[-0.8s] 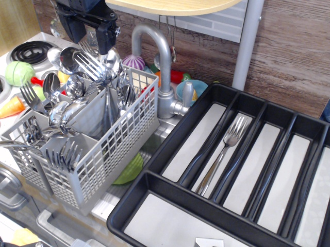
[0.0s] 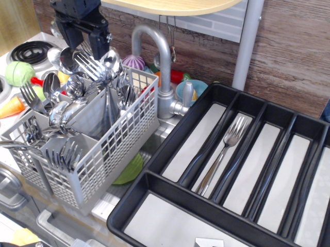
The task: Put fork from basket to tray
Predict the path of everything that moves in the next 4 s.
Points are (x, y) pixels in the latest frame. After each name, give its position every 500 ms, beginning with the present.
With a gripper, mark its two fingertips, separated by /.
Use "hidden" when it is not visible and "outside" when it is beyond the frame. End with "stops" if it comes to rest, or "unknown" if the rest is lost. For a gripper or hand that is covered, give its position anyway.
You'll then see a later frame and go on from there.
silver fork: (103, 91) (103, 90) (104, 90) (105, 40) (121, 20) (174, 35) (199, 81) (202, 111) (196, 132)
black robot gripper: (74, 48)/(98, 59) (78, 65)/(98, 72) (89, 75)/(95, 72) outside outside outside (202, 63)/(209, 60) (199, 76)/(206, 73) (194, 101)/(201, 96)

